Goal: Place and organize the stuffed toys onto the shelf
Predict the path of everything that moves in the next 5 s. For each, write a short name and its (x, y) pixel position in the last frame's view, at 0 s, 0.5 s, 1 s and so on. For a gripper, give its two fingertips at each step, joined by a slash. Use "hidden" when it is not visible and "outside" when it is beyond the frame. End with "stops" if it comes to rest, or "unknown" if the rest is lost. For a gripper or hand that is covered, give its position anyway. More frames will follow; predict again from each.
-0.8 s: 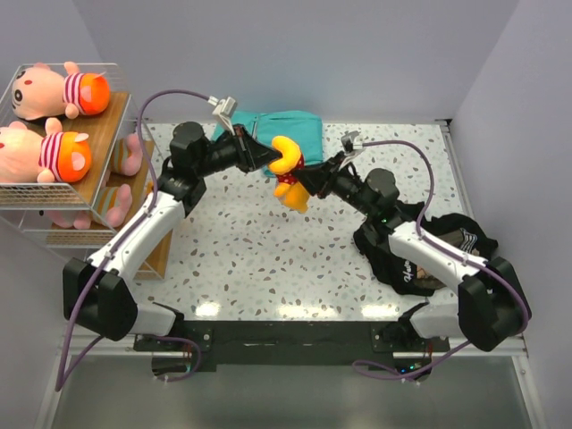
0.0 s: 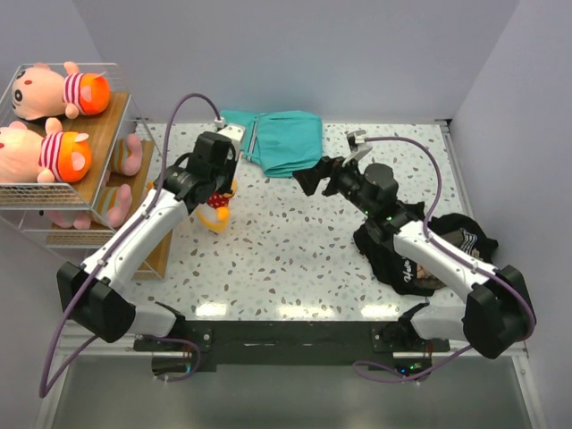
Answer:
yellow plush toy in red polka-dot outfit: (217, 202) (193, 229) (185, 217) (171, 214) (160, 217) (154, 234) (144, 239) (140, 239) (135, 240) stops
robot's left gripper: (225, 179)/(225, 179) (209, 203)/(209, 203) (203, 208)/(203, 208) (190, 200)/(190, 200) (185, 216)/(185, 216) (183, 234)/(183, 234) (174, 235)/(174, 235) (173, 237)/(173, 237) (166, 243)/(166, 243) (165, 231)/(169, 238) (188, 200)/(205, 225)

